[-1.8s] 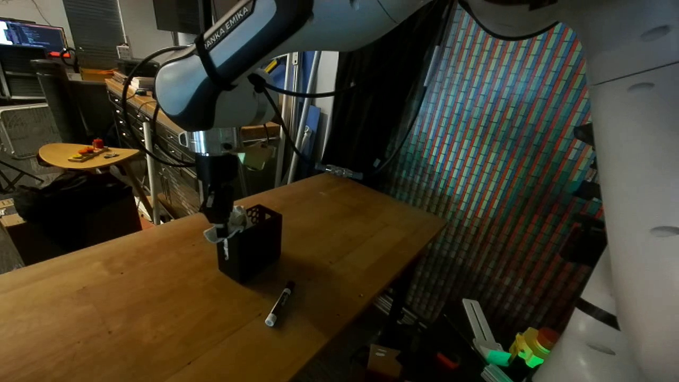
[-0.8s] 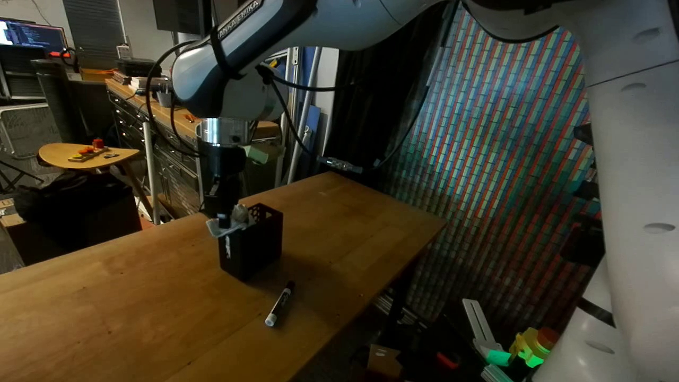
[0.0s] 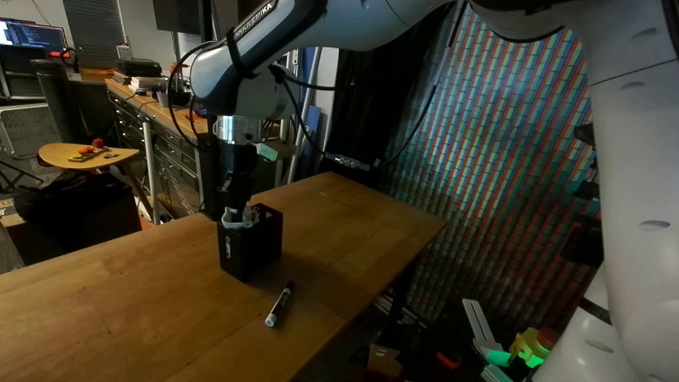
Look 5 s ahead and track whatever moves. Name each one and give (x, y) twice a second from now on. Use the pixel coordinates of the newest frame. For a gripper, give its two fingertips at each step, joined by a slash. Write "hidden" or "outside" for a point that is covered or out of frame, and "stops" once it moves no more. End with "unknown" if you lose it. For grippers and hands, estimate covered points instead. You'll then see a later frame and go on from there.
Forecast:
grey-white cloth: (240, 226) (243, 229) (245, 235) stops
gripper: (240, 221)/(238, 222) (246, 224)/(244, 225) (249, 232)/(247, 233) (248, 247)/(247, 248) (244, 255)/(242, 256) (245, 251)/(242, 253) (252, 225)/(236, 230) (251, 216)/(230, 222) (242, 223)/(235, 226) (235, 215)/(233, 215) (231, 201)/(229, 202)

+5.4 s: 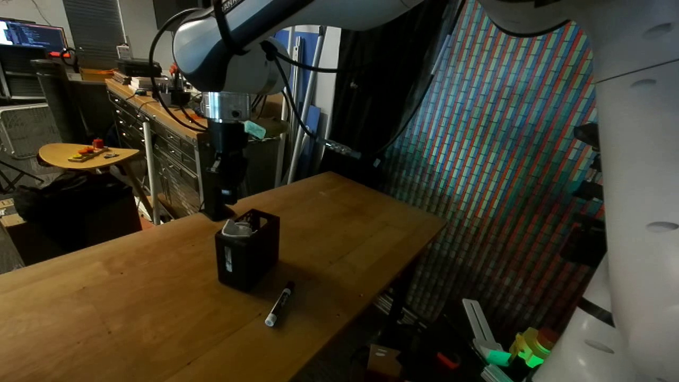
grey-white cloth: (241, 239) (241, 239) (241, 239) (240, 243) (239, 247) (238, 250) (237, 254) (232, 261) (226, 263) (220, 265) (214, 266)
black plastic box: (247, 249) (247, 249) (247, 249) (246, 250) (245, 251) (244, 252) (242, 254) (239, 258) (234, 261) (228, 263) (223, 266)
gripper: (234, 202)/(232, 204) (237, 210)/(236, 212) (239, 217)/(238, 218) (245, 224)/(244, 226) (246, 238)/(245, 240) (241, 253)/(239, 254) (238, 260)/(237, 261) (233, 270)/(231, 271) (230, 271)/(228, 272) (217, 267)/(215, 268) (210, 238)/(208, 240)

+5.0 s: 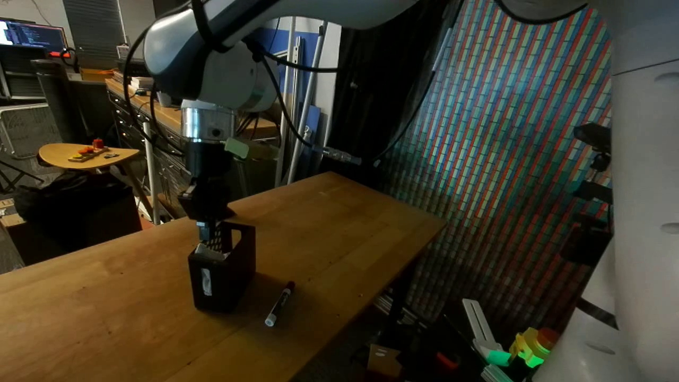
gripper: (210, 238)/(208, 240) (225, 199)/(223, 200) (218, 198)/(215, 199) (201, 204)/(199, 205) (201, 217)/(198, 219) (202, 232)/(200, 234) (198, 236)/(196, 237) (199, 240)/(196, 241) (200, 247)/(197, 249) (203, 247)/(200, 249) (212, 245)/(210, 247)

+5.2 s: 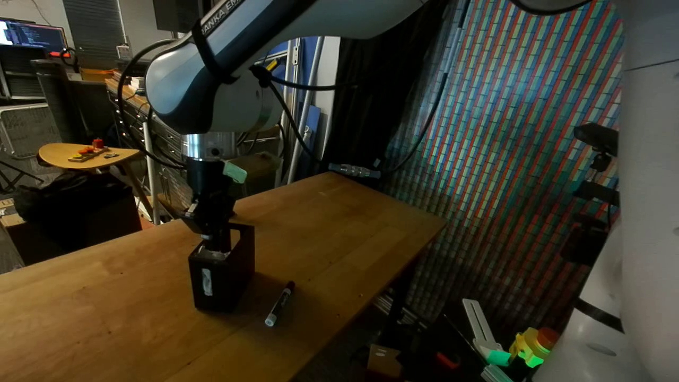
gripper: (215, 246)/(212, 248) (214, 247)/(211, 248) (212, 245)/(210, 247) (206, 242)/(204, 244) (203, 244)/(200, 245) (206, 242)/(203, 244) (207, 242)/(204, 243) (207, 244)/(205, 246) (208, 246)/(205, 248) (207, 252)/(205, 254) (209, 260)/(206, 262)

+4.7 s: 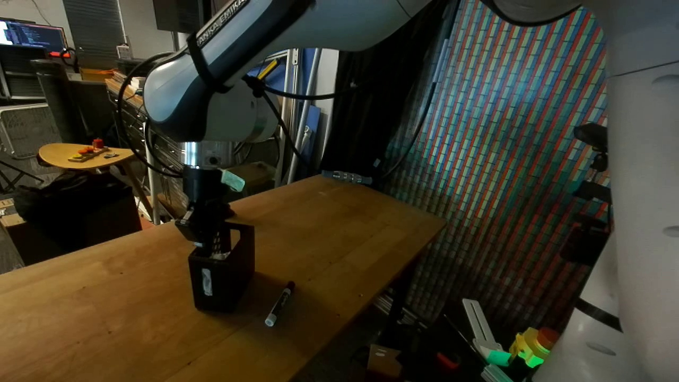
grey-white cloth: (215, 268) (215, 269) (215, 271) (220, 271) (233, 268) (234, 269) (233, 271) (233, 272) (235, 267) stops
gripper: (207, 255)/(205, 256) (209, 262)/(207, 264) (211, 268)/(209, 269) (223, 267)/(221, 269) (235, 266)/(234, 267) (236, 271)/(235, 272) (234, 276)/(233, 277) (234, 277)/(233, 278) (233, 268)/(232, 269) (247, 230)/(245, 231) (293, 170)/(291, 171)

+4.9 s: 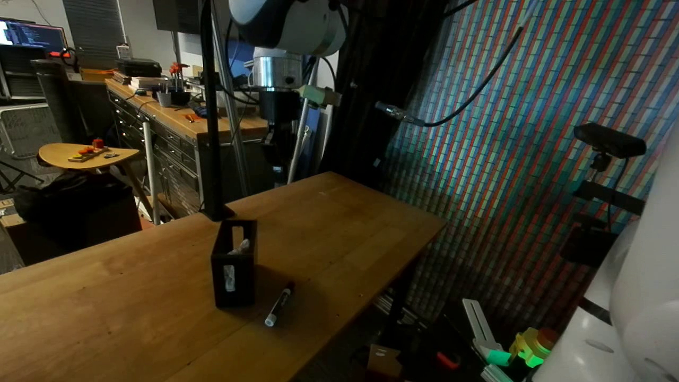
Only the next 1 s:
gripper: (283, 183)/(282, 184) (303, 153)/(301, 154) (306, 151)/(294, 153)

